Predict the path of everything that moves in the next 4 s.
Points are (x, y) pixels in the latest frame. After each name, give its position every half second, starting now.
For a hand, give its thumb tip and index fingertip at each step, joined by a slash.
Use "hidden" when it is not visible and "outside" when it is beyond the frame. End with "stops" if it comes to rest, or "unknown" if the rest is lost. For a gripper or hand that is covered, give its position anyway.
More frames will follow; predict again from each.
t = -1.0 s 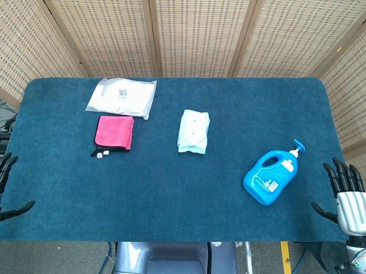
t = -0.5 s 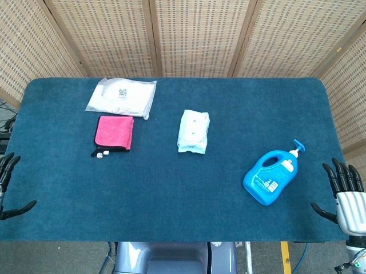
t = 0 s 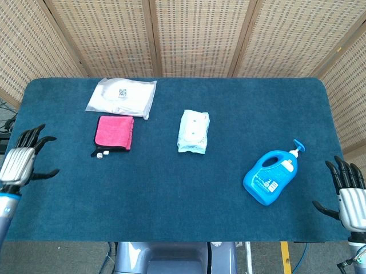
small white die: (100, 155) (100, 155) (100, 155) (100, 155) (99, 156) (99, 153) (102, 142) (114, 152) (94, 157)
left robot hand: (58, 170)/(55, 139) (85, 152)/(88, 140) (94, 158)/(95, 145) (97, 160)/(96, 146) (99, 160)/(98, 149) (100, 157)/(100, 148) (103, 147)/(103, 138) (105, 145)/(100, 113) (79, 156)/(66, 113)

